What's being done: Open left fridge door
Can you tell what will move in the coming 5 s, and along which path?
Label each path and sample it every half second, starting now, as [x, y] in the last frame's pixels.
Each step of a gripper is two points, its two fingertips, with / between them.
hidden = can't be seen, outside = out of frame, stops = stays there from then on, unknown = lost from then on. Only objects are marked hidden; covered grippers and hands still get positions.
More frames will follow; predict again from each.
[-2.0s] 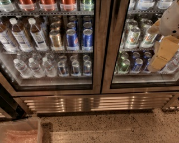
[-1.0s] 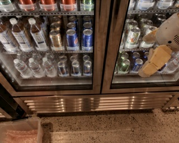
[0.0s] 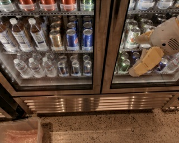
robot gripper with yellow fingers: [130, 73]/[136, 40] [121, 64]/[129, 30] [116, 58]/[127, 24] [109, 52]/[121, 18] [103, 47]/[115, 11] [97, 41]/[110, 5] [95, 35]/[109, 0] [94, 36]/[107, 0] [93, 36]/[106, 0] [92, 33]/[106, 1] [93, 23]/[106, 4]

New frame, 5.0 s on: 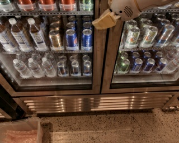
robot gripper with yellow fingers: [93, 23]/[106, 4] [95, 19]/[105, 6] [95, 19]/[106, 6] [96, 18]/[107, 5] [97, 17]/[107, 4] [98, 16]/[108, 4] [99, 16]/[108, 3] [99, 16]/[108, 3] [99, 16]/[108, 3] [99, 16]/[108, 4] [98, 17]/[109, 6]

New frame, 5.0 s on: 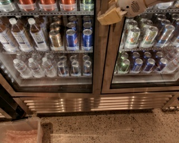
steel-framed glass fridge door: [51, 47] [51, 48] [51, 49] [51, 50] [51, 51] [51, 51] [51, 52] [51, 52] [50, 52] stops
robot gripper with yellow fingers: [98, 17]/[109, 6] [98, 20]/[108, 8] [97, 23]/[107, 11] [97, 27]/[107, 16] [96, 27]/[107, 17] [95, 29]/[106, 19] [95, 31]/[105, 20] [95, 31]/[105, 20] [94, 33]/[104, 22] [95, 35]/[103, 26] [96, 40]/[101, 32]

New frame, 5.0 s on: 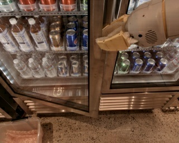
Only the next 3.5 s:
steel-framed glass fridge door: [50, 53] [50, 55] [49, 57] [43, 63] [31, 74] [14, 112] [8, 109] [6, 105]
robot gripper with yellow fingers: [96, 40]/[101, 32] [101, 48]/[103, 44] [109, 56]/[110, 52] [108, 49]/[109, 45] [95, 44]/[96, 42] [91, 46]/[92, 43] stops

